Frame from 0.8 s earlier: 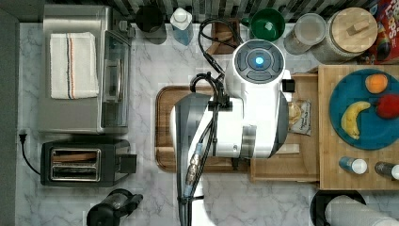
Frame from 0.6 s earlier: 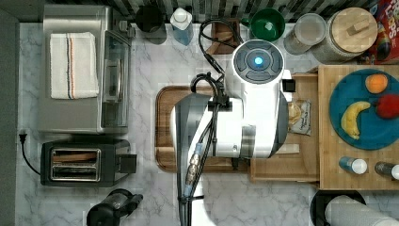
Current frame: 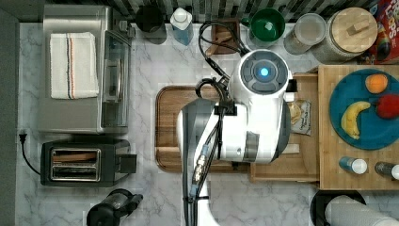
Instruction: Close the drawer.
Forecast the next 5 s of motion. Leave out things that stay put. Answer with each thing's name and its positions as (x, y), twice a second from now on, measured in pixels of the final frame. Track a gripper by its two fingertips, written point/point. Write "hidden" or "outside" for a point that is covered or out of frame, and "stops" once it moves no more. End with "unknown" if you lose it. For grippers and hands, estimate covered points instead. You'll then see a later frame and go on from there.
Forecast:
wooden drawer with black handle: (286, 127) (286, 127) (286, 127) (286, 127) (286, 127) (286, 127) (291, 127) (302, 127) (326, 127) (341, 127) (349, 127)
gripper: (245, 106)/(234, 97) (233, 120)/(206, 106) (203, 128)/(178, 126) (196, 122)/(188, 123) (213, 123)/(208, 123) (223, 129)/(218, 130) (235, 132)/(231, 132) (246, 127)/(242, 129) (269, 124)/(264, 125) (294, 123)/(289, 124) (295, 122)/(290, 123)

